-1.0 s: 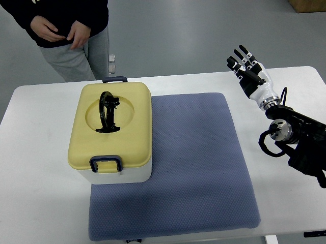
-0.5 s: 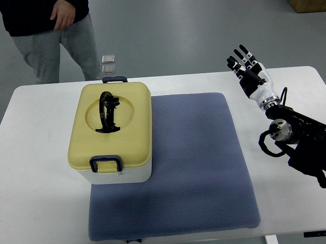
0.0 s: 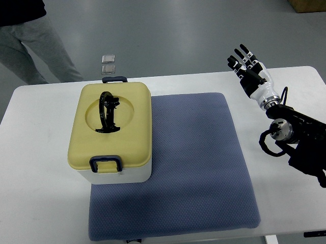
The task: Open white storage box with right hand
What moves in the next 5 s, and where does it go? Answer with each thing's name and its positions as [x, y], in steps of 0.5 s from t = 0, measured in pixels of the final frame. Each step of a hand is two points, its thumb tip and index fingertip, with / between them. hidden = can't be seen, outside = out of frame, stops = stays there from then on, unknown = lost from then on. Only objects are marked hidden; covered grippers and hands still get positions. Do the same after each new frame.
white and black robot hand: [229, 65]/[229, 59] [230, 64]/[230, 58] [211, 28]/[216, 19] [166, 66]/[141, 49] [121, 105]/[66, 80] [120, 121]/[71, 104] [117, 117]/[81, 110] [117, 115]/[91, 115] [117, 114]/[100, 118] [113, 114]/[98, 118] [112, 110]/[96, 113]

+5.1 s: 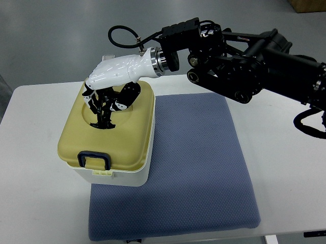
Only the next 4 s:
yellow lid with black handle: [107, 125] [122, 85] [178, 74] [206, 95] [194, 110] [189, 122] [188, 125] stops
white and black robot hand: [112, 109]/[95, 112] [130, 69]/[114, 69] [186, 59]/[174, 57] [213, 81]/[202, 79] [198, 99]/[187, 98] [192, 115]/[177, 111] [188, 118]/[161, 97] [190, 92]/[180, 63] [204, 63]/[208, 48]

